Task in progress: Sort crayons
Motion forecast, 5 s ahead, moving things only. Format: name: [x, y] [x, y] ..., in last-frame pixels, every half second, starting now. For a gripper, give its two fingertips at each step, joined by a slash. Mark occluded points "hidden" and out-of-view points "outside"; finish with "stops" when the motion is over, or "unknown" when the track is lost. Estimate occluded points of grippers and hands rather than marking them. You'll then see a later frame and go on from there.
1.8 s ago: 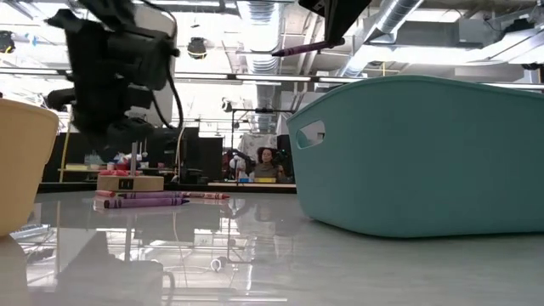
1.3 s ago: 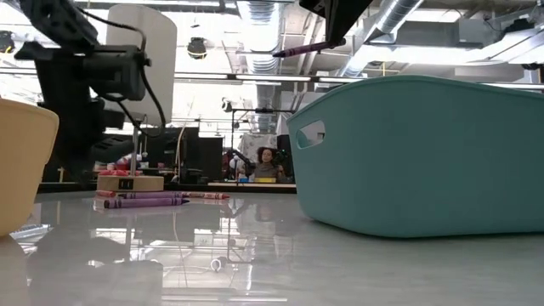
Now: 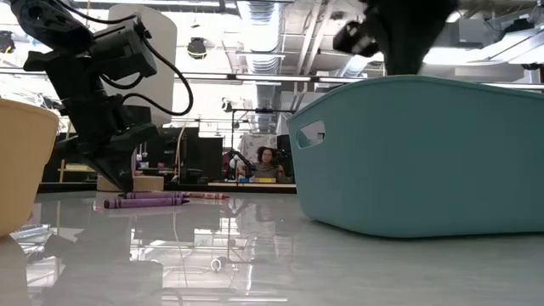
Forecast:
robot's left gripper: [130, 189]/[130, 189] [130, 189]/[130, 189] [131, 189]/[131, 189] [140, 160]/[140, 160] [143, 89]/[143, 89] [144, 52]/[144, 52] [143, 54]/[143, 54] [143, 53]/[143, 53] [143, 54]/[143, 54] stops
robot's right gripper: [398, 90]/[398, 91] [439, 160]/[438, 160] [438, 156]/[427, 159] [305, 65]/[301, 68] [234, 71]/[236, 72] [196, 135]/[204, 134] [193, 170]/[204, 168] [197, 179]/[208, 176] [196, 195]/[208, 191] [186, 170]/[199, 168] [187, 181]/[200, 178]

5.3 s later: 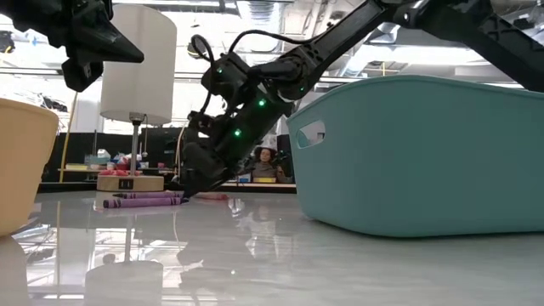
red crayon: [203, 196] [207, 195] [219, 196] [237, 197] [237, 197] [237, 197] [237, 197] [237, 197] [244, 189] [189, 123] [96, 32]
robot's right gripper: [187, 197]/[201, 193] [191, 197]/[199, 194] [197, 197]/[197, 197] [204, 180]/[204, 180] [228, 169]/[229, 167] [238, 191]/[240, 188] [238, 195]/[240, 192] [244, 207]/[244, 206] [248, 192]/[248, 192] [208, 142]/[208, 142] [85, 15]/[85, 15]

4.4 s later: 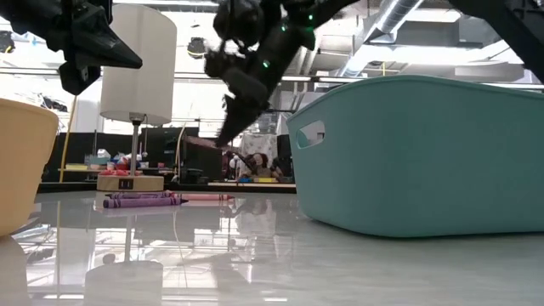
red crayon: [212, 146] [96, 32] hidden hidden hidden hidden hidden hidden hidden hidden hidden
robot's left gripper: [141, 63]/[141, 63] [142, 64]/[142, 64] [144, 61]/[144, 61] [147, 53]/[147, 53] [147, 53]/[147, 53] [148, 54]/[148, 54] stops
robot's right gripper: [221, 150]/[222, 150] [109, 47]/[109, 47] outside outside outside outside outside outside outside [99, 75]/[102, 82] [185, 169]/[187, 169]

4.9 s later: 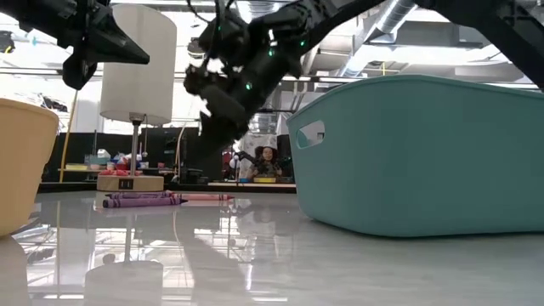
red crayon: [203, 197] [203, 197] [203, 197] [202, 196] [187, 180] [131, 133] [58, 80] [11, 60] [4, 70] [1, 94] [1, 92]
robot's right gripper: [182, 159]/[185, 159] [190, 191]/[196, 188] [194, 212]/[199, 209] [195, 211]/[195, 211] [176, 178]/[176, 178] [124, 131]/[124, 131] outside outside outside outside outside

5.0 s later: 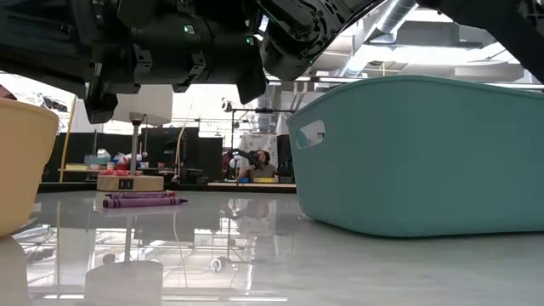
purple crayon: [145, 202] [145, 202] [145, 202] [145, 202] [145, 202] [145, 202] [145, 202] [145, 202] [146, 202] [179, 163] [296, 84]
robot's left gripper: [149, 60]/[149, 60] [149, 59]/[149, 59] [149, 59]/[149, 59] [149, 59]/[149, 59] [149, 60]/[149, 60] [149, 61]/[149, 61] [148, 64]/[148, 64] [147, 65]/[147, 65] [145, 70]/[145, 70] stops
robot's right gripper: outside outside outside outside [103, 92]/[104, 96] [138, 146]/[137, 145] [128, 192]/[126, 185] [135, 222]/[136, 218] [140, 219]/[141, 219] [153, 166]/[153, 166] [268, 94]/[268, 94]

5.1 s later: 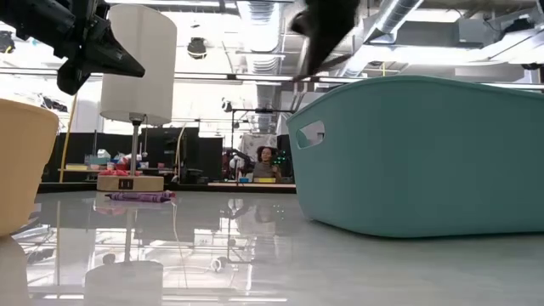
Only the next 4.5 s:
purple crayon: [322, 67] [422, 53] hidden hidden hidden hidden hidden hidden hidden hidden
robot's right gripper: [300, 81]/[300, 81] [400, 74]/[400, 74] [376, 152]/[375, 152] [382, 210]/[378, 209] [376, 159]/[368, 159] [262, 22]/[261, 27] [191, 87]/[201, 89] [133, 134]/[150, 132] [133, 179]/[150, 174] [135, 213]/[152, 206]

